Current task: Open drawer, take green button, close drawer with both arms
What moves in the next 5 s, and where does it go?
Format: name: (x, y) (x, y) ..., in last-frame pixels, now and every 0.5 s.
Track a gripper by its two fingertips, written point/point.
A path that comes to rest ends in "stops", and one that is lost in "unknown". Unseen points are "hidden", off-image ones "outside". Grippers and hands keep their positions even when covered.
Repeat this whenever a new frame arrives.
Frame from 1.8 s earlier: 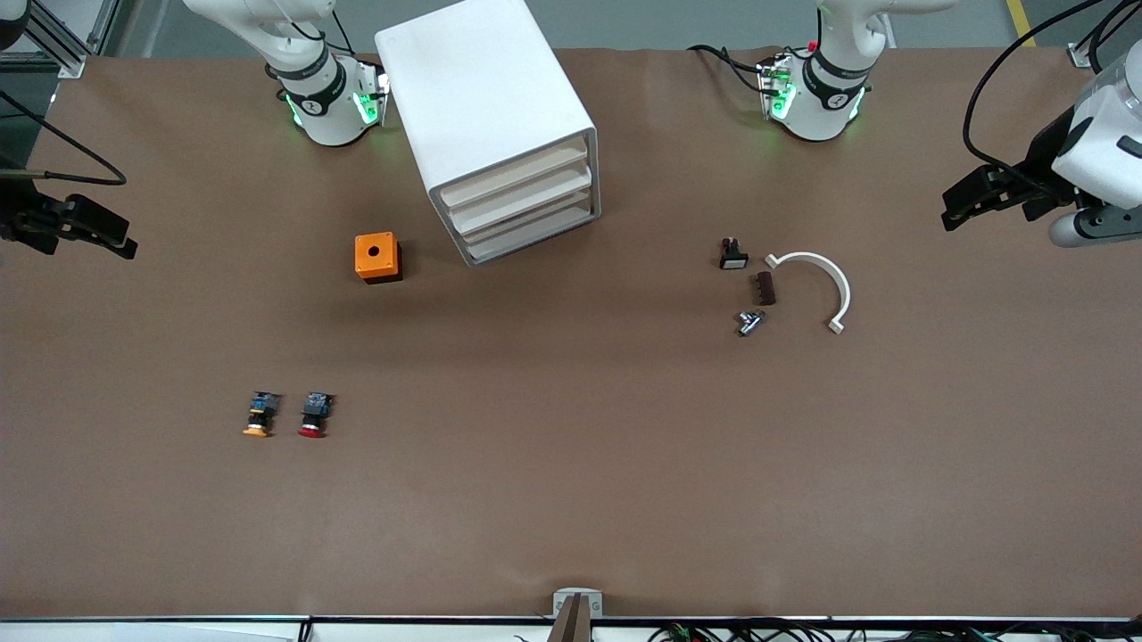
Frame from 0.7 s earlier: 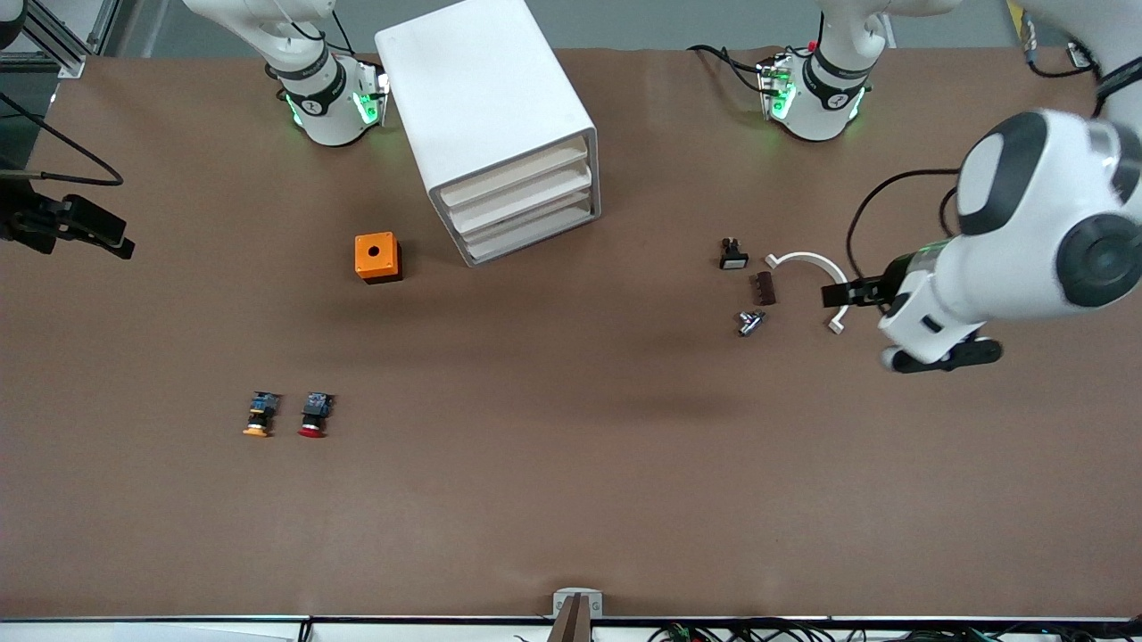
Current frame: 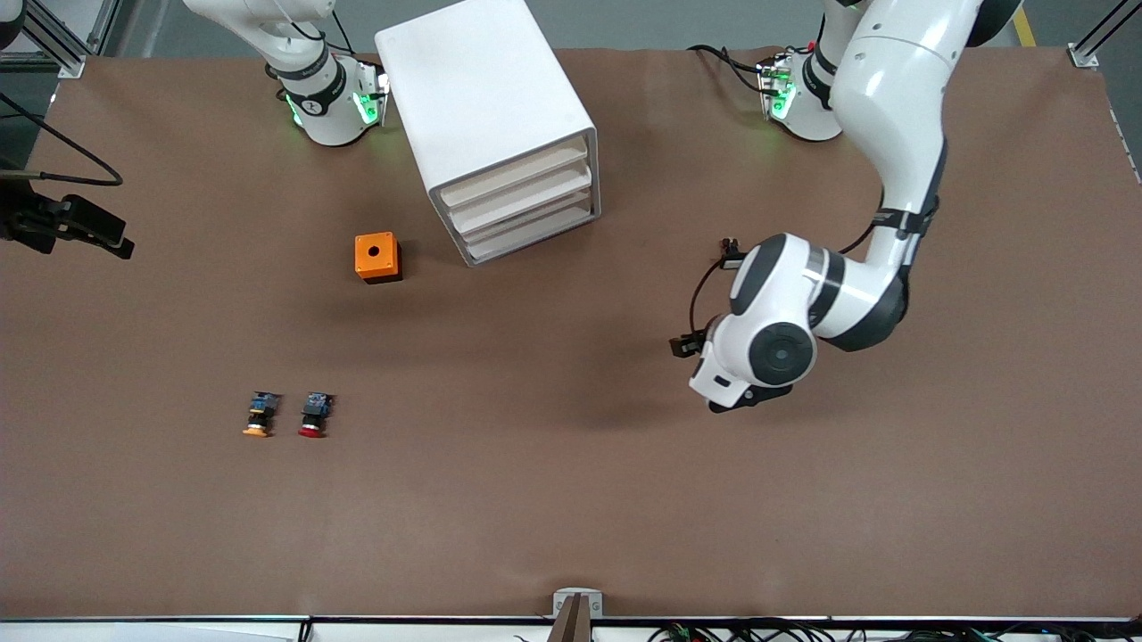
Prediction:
white bottom drawer: (517, 202) (517, 202) (517, 202) (517, 202) (517, 202) (517, 202) (517, 202) (522, 211) (529, 225) (537, 240) (541, 248)
green push button: hidden hidden hidden hidden hidden hidden hidden (530, 235) (534, 247) (540, 263) (546, 271)
robot's left gripper: (684, 338)/(733, 323) (641, 331)/(682, 307) (614, 330)/(639, 290) (590, 298)/(602, 256) (565, 260)/(569, 222) (548, 224)/(547, 202) (548, 207)/(547, 195) (554, 216)/(553, 210) (570, 247)/(570, 241) (576, 264)/(576, 257) (581, 283)/(581, 262)
robot's right gripper: (55, 247)/(128, 252) (55, 247)/(128, 252) (54, 247)/(127, 252) (54, 247)/(126, 252) (54, 247)/(126, 252) (54, 246)/(126, 252) (52, 245)/(124, 251) (53, 253)/(126, 258) (118, 285)/(184, 284) (222, 306)/(282, 313) (324, 284)/(376, 311)

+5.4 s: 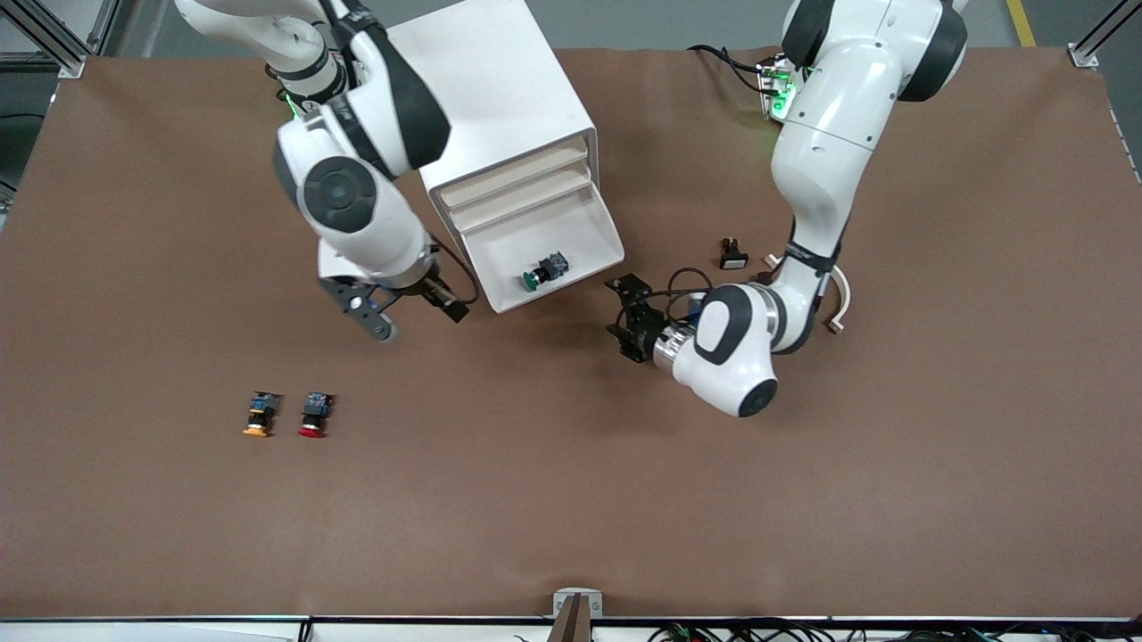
white bottom drawer: (541, 248) (541, 248) (541, 248) (541, 248) (541, 248) (541, 248) (541, 248) (541, 248) (538, 243) (526, 221) (517, 203)
green push button: (546, 271) (546, 271) (546, 271) (546, 271) (539, 273) (501, 303) (422, 361) (358, 406) (346, 423) (360, 422) (366, 422)
robot's left gripper: (610, 324)/(609, 283) (686, 374)/(681, 329) (744, 394)/(742, 344) (741, 395)/(757, 344) (747, 393)/(783, 352) (761, 384)/(810, 355) (681, 372)/(732, 352) (594, 331)/(640, 314) (546, 307)/(590, 291) (522, 267)/(563, 251) (509, 241)/(550, 224)
robot's right gripper: (414, 272)/(454, 309) (502, 249)/(533, 286) (525, 243)/(553, 277) (535, 253)/(556, 277) (541, 261)/(553, 276) (503, 288)/(518, 304) (412, 353)/(432, 363) (345, 399)/(366, 405) (334, 417)/(355, 421) (354, 414)/(374, 417) (350, 419)/(375, 423)

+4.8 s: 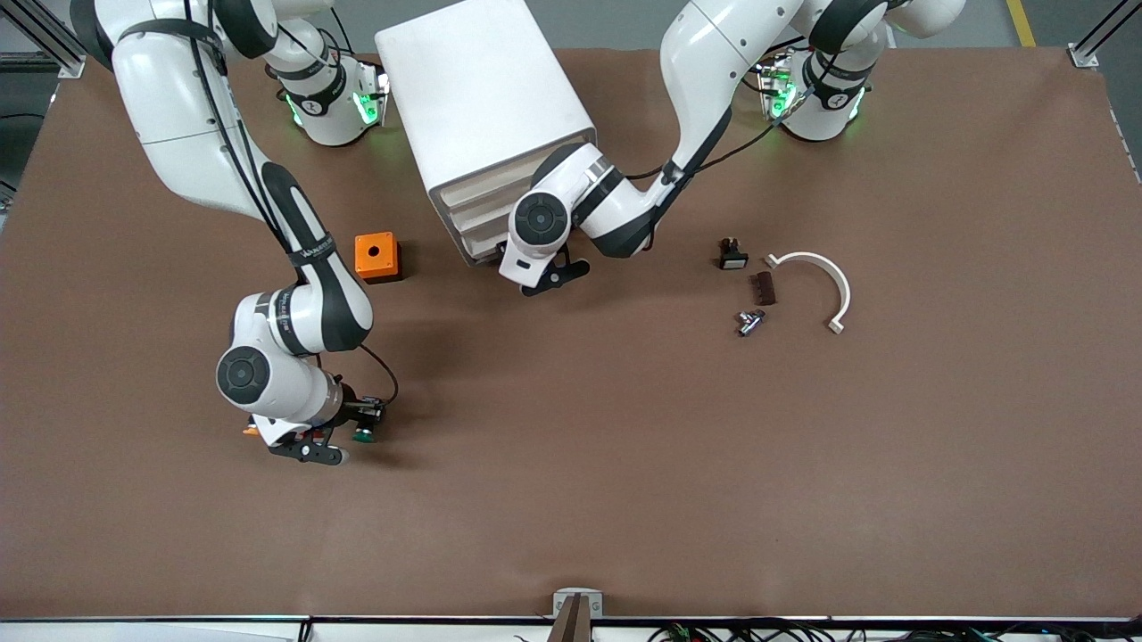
robot's left gripper: (512, 247)/(553, 230) (506, 234)/(547, 217) (507, 236)/(548, 220) (565, 319)/(609, 298) (677, 365)/(726, 338) (803, 367)/(859, 341) (886, 323)/(953, 304) (918, 285)/(992, 272) (962, 249)/(1039, 239) (968, 222)/(1044, 212) (959, 222)/(1036, 214)
robot's right gripper: (356, 414)/(377, 418) (332, 427)/(376, 435) (293, 424)/(343, 431) (193, 396)/(249, 404) (118, 310)/(180, 318) (99, 273)/(166, 274) (82, 233)/(154, 233) (81, 240)/(153, 242) (89, 233)/(159, 235) stops

